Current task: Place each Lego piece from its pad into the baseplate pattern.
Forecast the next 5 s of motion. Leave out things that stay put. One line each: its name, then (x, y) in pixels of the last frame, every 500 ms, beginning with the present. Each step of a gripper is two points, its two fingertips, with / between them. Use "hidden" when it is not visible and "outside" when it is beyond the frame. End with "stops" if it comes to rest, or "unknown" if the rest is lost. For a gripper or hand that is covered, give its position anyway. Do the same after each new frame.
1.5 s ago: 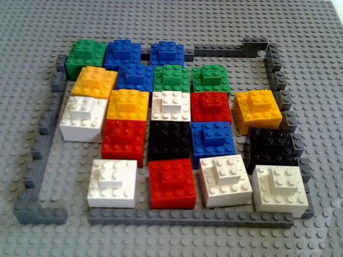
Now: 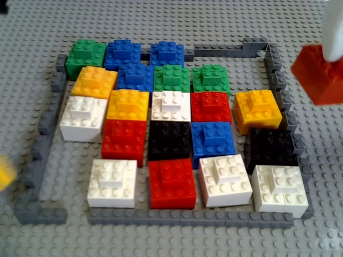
red Lego piece: (323, 74) (278, 63) (234, 52) (209, 49) (209, 58) (205, 64) stops
yellow Lego piece: (1, 171) (20, 165) (38, 158) (51, 156) (53, 161) (57, 167) (65, 174) (69, 178) stops
blue Lego piece: (213, 143) (213, 143) (213, 143) (213, 144) (213, 147) (213, 150) stops
left gripper: outside outside outside (28, 139)/(60, 145) (31, 146)/(64, 150) (35, 154)/(68, 157) (40, 160)/(80, 162) (37, 158)/(91, 162) (13, 178)/(73, 187) outside outside
right gripper: (331, 59)/(342, 62) (280, 50)/(297, 53) (228, 41)/(250, 43) (199, 39)/(224, 42) (200, 49)/(224, 51) (192, 56)/(220, 58) (185, 57)/(218, 59) outside (281, 17)/(294, 23) outside outside

